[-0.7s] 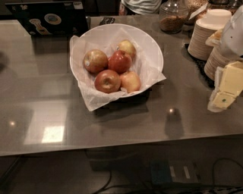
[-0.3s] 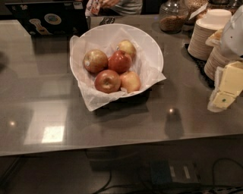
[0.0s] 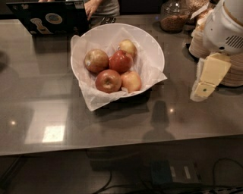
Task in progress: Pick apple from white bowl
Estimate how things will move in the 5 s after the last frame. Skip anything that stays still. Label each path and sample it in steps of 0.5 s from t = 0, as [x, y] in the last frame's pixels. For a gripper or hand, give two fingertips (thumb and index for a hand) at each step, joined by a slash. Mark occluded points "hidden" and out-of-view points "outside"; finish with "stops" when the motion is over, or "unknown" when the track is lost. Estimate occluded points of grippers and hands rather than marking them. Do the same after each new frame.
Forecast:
black laptop with stickers: [50, 19] [50, 19] [50, 19] [50, 19] [50, 19] [50, 19] [50, 19] [50, 21] [50, 27] [49, 27] [48, 28]
robot gripper with yellow fingers: [197, 99]/[193, 34] [159, 85]/[155, 27] [138, 78]/[132, 21] [127, 75]/[121, 18] [123, 72]/[119, 17] [117, 69]/[114, 22] [110, 66]/[109, 27] [104, 64]/[103, 32] [97, 67]/[96, 35] [95, 71]/[95, 40] [93, 74]/[94, 44]
hand on the left: [53, 5]/[47, 9] [45, 5]/[39, 9] [43, 5]/[37, 9] [43, 5]/[37, 9] [41, 5]/[35, 9] [40, 5]/[35, 9] [40, 5]/[34, 9] [40, 8]/[33, 12] [41, 17]/[32, 21] stops
hand on the right: [85, 13]/[88, 19] outside outside outside outside outside outside outside [80, 20]/[87, 29] [78, 20]/[86, 27] [75, 15]/[83, 21]

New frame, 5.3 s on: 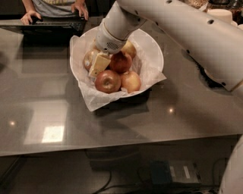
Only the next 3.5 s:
red-green apple with sticker: [96, 61] [95, 61] [95, 61] [97, 59] [102, 50] [113, 38] [125, 37] [134, 38]
bright red apple: [120, 62] [120, 62] [120, 62] [121, 62] [123, 61] [136, 64] [140, 68] [139, 68]
robot gripper with yellow fingers: [92, 77]/[93, 47] [92, 79]/[93, 49] [92, 77]/[94, 50] [94, 73]/[96, 47] [99, 66]/[101, 39] [112, 55]/[111, 26] [121, 54]/[120, 23] [127, 55]/[128, 24]
hand on the left: [41, 19]/[32, 22] [40, 20]/[32, 24] [42, 21]/[35, 24] [43, 22]/[38, 24] [43, 22]/[39, 24] [43, 22]/[39, 24] stops
hand on the right: [73, 12]/[80, 17] [73, 16]/[76, 20] [69, 17]/[69, 22] [67, 18]/[65, 24] [66, 19]/[65, 24] [67, 19]/[65, 24] [62, 20]/[63, 24] [58, 21]/[60, 24]

